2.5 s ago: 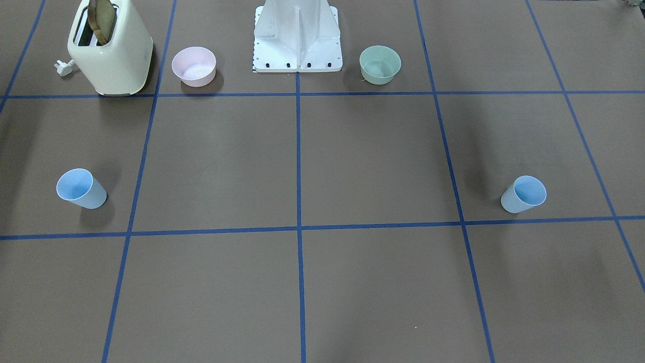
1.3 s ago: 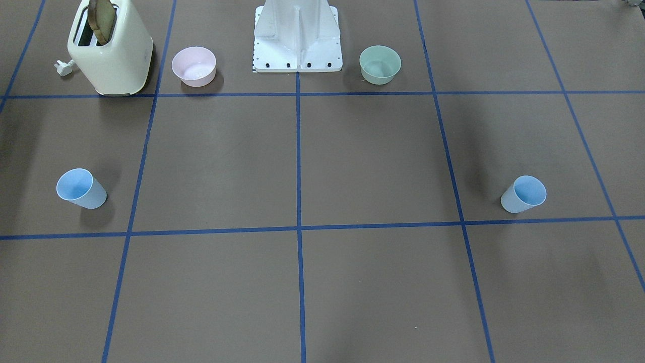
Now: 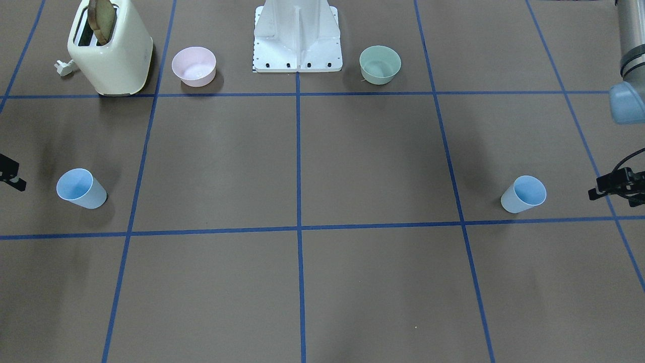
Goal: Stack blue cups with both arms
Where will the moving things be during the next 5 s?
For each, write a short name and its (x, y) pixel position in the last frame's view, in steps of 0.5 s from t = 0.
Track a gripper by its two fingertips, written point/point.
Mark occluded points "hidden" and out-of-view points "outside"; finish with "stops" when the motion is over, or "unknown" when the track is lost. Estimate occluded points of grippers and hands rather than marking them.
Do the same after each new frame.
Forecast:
light blue cup: (523, 195) (523, 195) (523, 195) (523, 195) (523, 195) (520, 193) (517, 191) (498, 193) (472, 195) (415, 190) (357, 185)
robot's left gripper: (628, 203)/(591, 196) (602, 205)/(566, 198) (584, 201)/(551, 195) (569, 195)/(540, 188) (559, 193)/(535, 187) (544, 191)/(542, 190) (539, 190)/(538, 190) (523, 186)/(523, 186) (494, 192)/(494, 192) (425, 188)/(425, 188) (365, 178)/(364, 178)
robot's right gripper: (19, 190)/outside (58, 182)/(17, 197) (60, 181)/(20, 196) (60, 183)/(20, 197) (60, 184)/(19, 198) (59, 185)/(18, 198) (57, 186)/(16, 199) (57, 186)/(18, 198) (63, 186)/(26, 197) (69, 186)/(34, 197) (75, 188)/(46, 197)

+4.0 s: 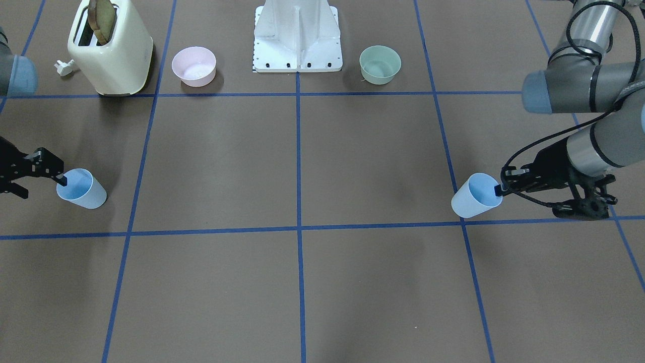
light blue cup: (477, 196) (419, 190) (361, 185) (324, 182) (314, 181) (308, 180) (301, 179) stops
light blue cup: (82, 189) (82, 189) (82, 189) (82, 187) (86, 186) (95, 186) (106, 186) (151, 176) (195, 166) (242, 157) (269, 162)
robot's left gripper: (498, 192)/(497, 192) (431, 189)/(431, 189) (368, 178)/(368, 178) (340, 175)/(339, 175) (332, 174)/(331, 174) (323, 172)/(322, 173) (316, 173)/(316, 173) (316, 175)/(311, 175) (362, 180)/(331, 180) (436, 198)/(401, 194) (481, 206)/(446, 198)
robot's right gripper: (63, 186)/(26, 197) (68, 186)/(33, 197) (75, 187)/(45, 197) (73, 190)/(55, 196) (67, 193)/(65, 193) (68, 194)/(66, 195) (86, 194)/(84, 195) (112, 189)/(110, 190) (179, 174)/(177, 175) (230, 164)/(228, 164) (268, 165)/(266, 165)

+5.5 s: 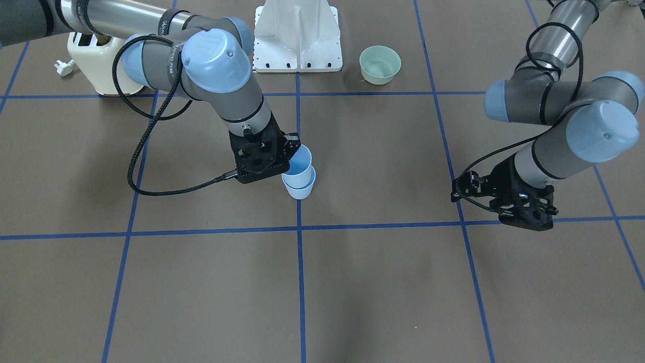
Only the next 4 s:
robot's left gripper: (488, 206)/(453, 198) (488, 206)/(453, 198) (489, 206)/(453, 198) (490, 206)/(455, 198) (499, 207)/(464, 199) (531, 218)/(494, 207) (597, 232)/(557, 218) (642, 225)/(601, 211) outside/(639, 200)
robot's right gripper: (280, 173)/(279, 174) (281, 173)/(280, 173) (282, 172)/(280, 172) (290, 168)/(272, 174) (289, 167)/(251, 179) (223, 201)/(177, 212) (100, 233)/(47, 241) outside outside

